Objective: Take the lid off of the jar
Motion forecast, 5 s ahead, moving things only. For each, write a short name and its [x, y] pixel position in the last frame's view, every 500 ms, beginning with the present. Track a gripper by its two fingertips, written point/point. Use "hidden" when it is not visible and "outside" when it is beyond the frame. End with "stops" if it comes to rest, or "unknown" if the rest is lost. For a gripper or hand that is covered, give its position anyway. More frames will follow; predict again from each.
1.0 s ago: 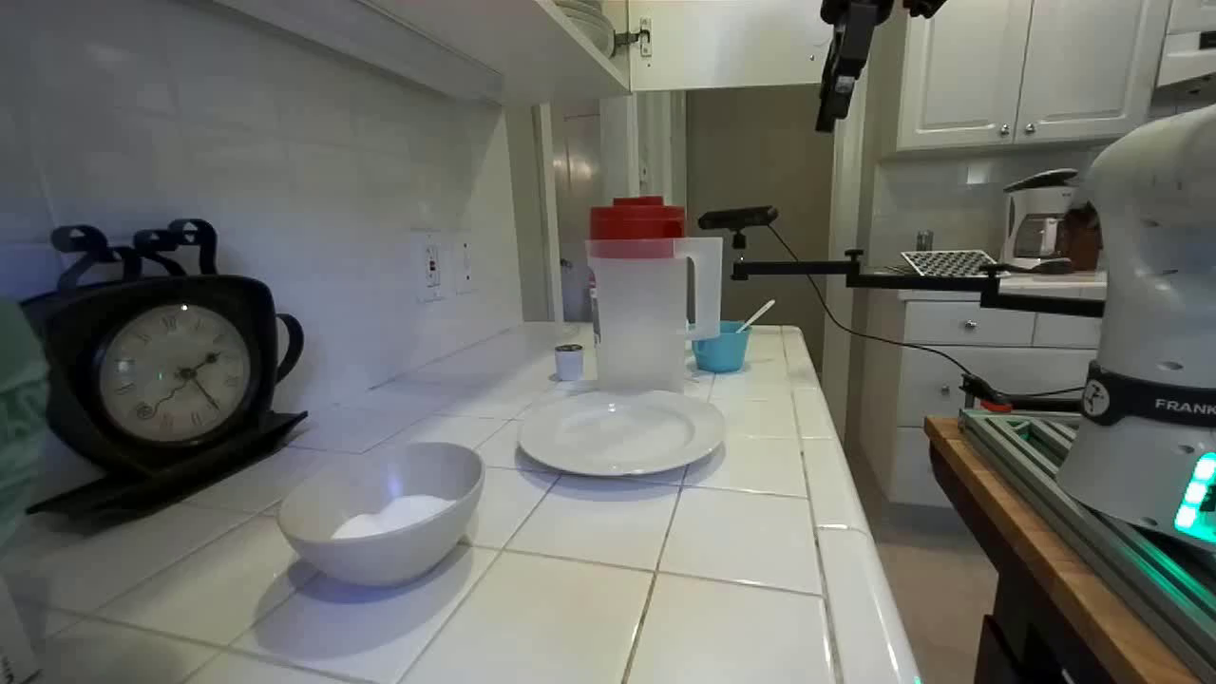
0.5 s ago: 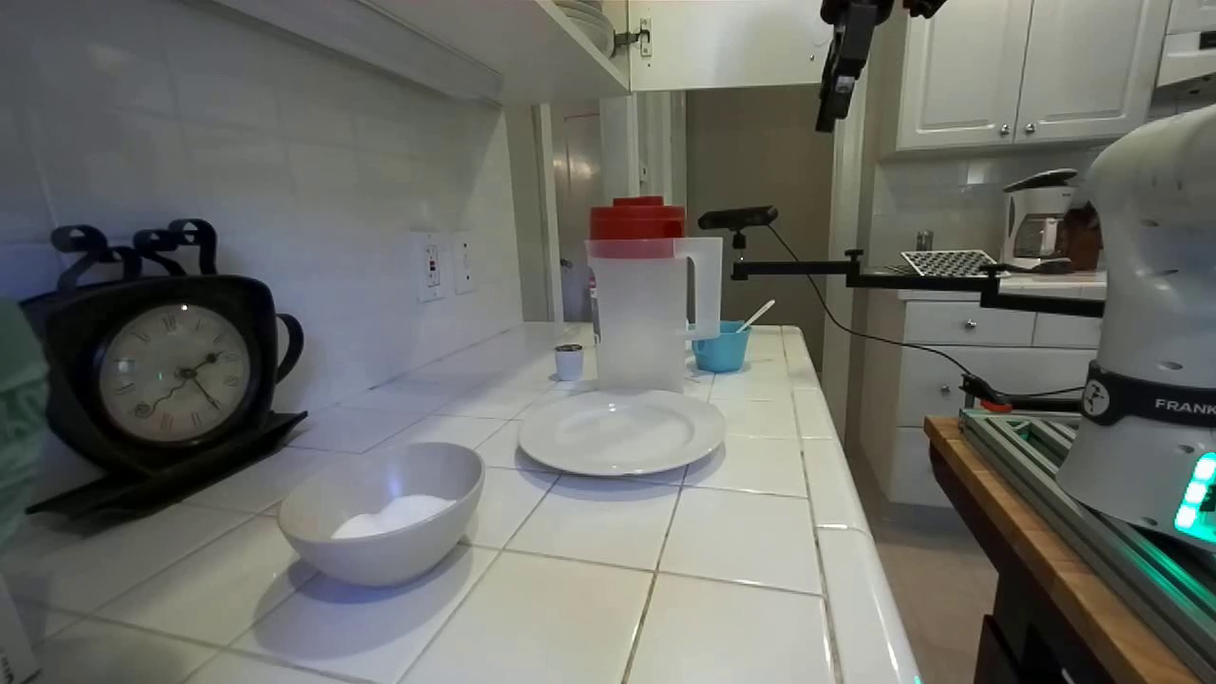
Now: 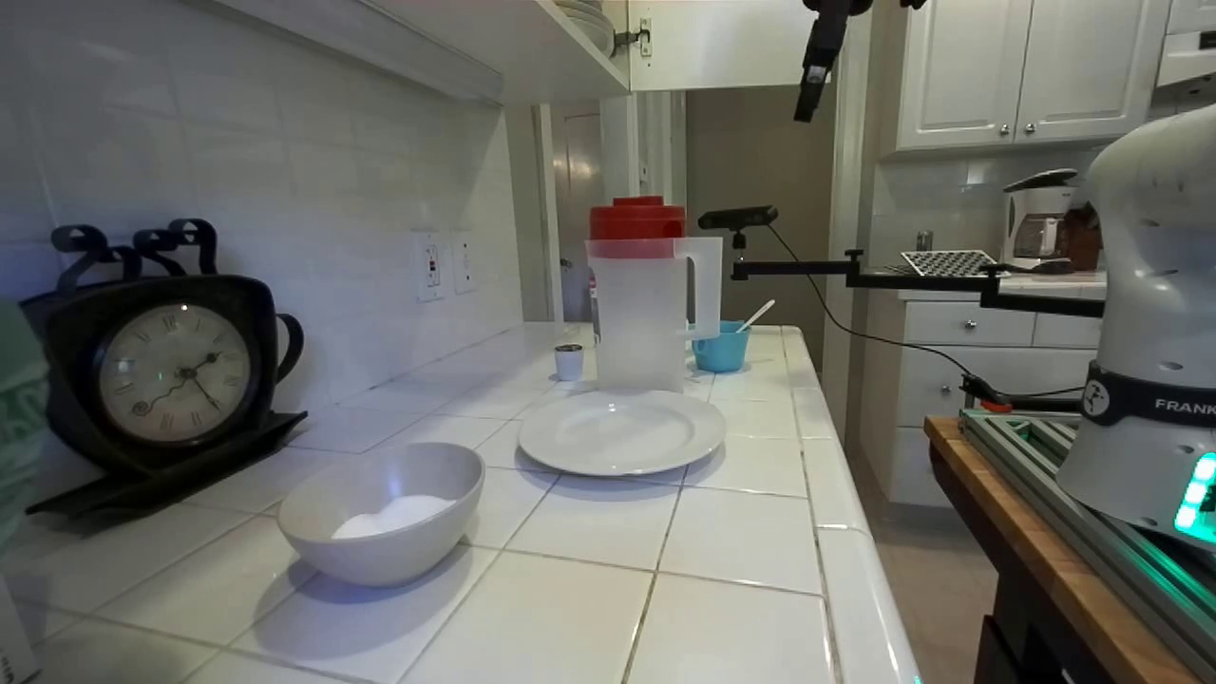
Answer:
red pitcher lid: [636, 228] [636, 228] [636, 228] [636, 228] [636, 228] [636, 228] [636, 226] [636, 222] [636, 218] [637, 181] [636, 137]
gripper: [800, 121]/[805, 110] [756, 115]/[743, 104] [716, 136]/[689, 122] [691, 162]/[656, 150] [683, 180]/[643, 169] [677, 196]/[635, 187] [661, 207]/[637, 202] [656, 207]/[637, 204] [652, 205]/[637, 203] [653, 162]/[639, 157] [659, 100]/[645, 91]

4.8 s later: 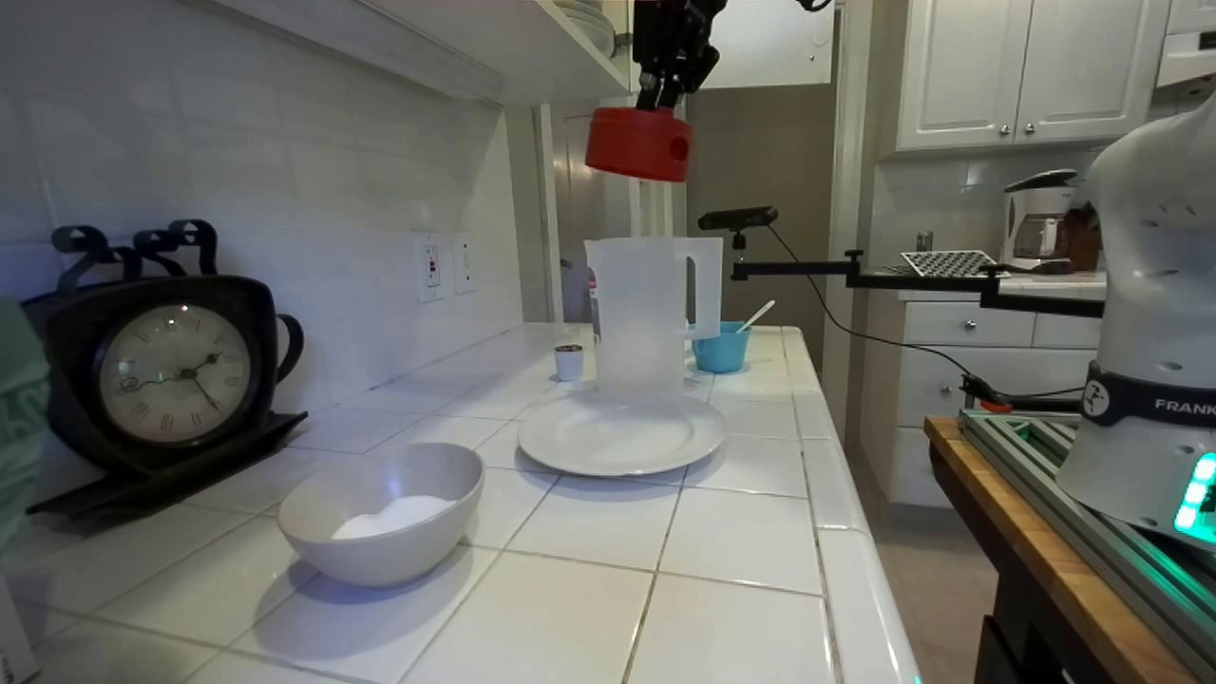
red pitcher lid: [638, 144] [634, 125] [645, 178] [657, 246] [655, 307] [641, 358] [638, 384] [634, 396] [627, 404] stops
gripper: [658, 123]/[644, 115] [655, 96]/[643, 85] [669, 150]/[660, 143] [675, 218]/[669, 214] [672, 275]/[667, 274] [657, 325]/[650, 327] [655, 352]/[648, 356] [653, 357]/[648, 363] [655, 355]/[648, 365] [656, 318]/[641, 333] [701, 208]/[691, 209]

